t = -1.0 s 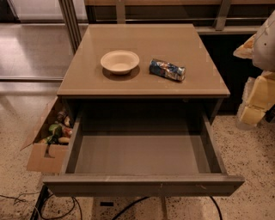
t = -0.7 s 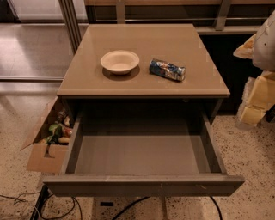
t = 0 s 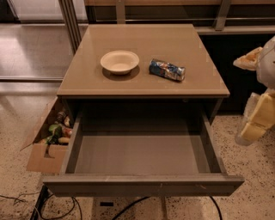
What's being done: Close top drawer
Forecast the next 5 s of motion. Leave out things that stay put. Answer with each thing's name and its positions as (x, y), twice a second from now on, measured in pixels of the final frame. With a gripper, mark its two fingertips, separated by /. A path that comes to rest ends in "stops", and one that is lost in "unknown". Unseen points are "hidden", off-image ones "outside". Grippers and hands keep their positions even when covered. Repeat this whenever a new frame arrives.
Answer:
gray top drawer: (143, 148) (143, 148) (143, 148) (143, 148) (143, 148) (143, 148) (143, 148) (143, 148) (143, 148) (143, 148) (143, 140)
robot gripper with yellow fingers: (234, 64)/(240, 142) (216, 100)/(217, 156) (198, 142)/(196, 157) (196, 155)/(197, 161) (196, 155)/(196, 161) (191, 170)/(190, 175) (185, 184)/(184, 188) (180, 188)/(180, 192) (176, 192)/(175, 196) (175, 192)/(175, 196) (175, 178)/(171, 204)

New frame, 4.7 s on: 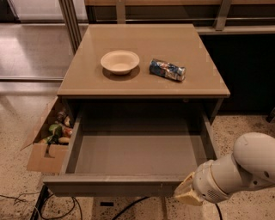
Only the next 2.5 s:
gray top drawer: (143, 148) (143, 136) (143, 126) (142, 116) (142, 111) (142, 111)
robot gripper with yellow fingers: (175, 192)/(174, 196) (175, 171)/(169, 207) (172, 151)/(167, 183) (169, 131)/(167, 142) (168, 126)/(167, 129) (169, 125)/(164, 137)

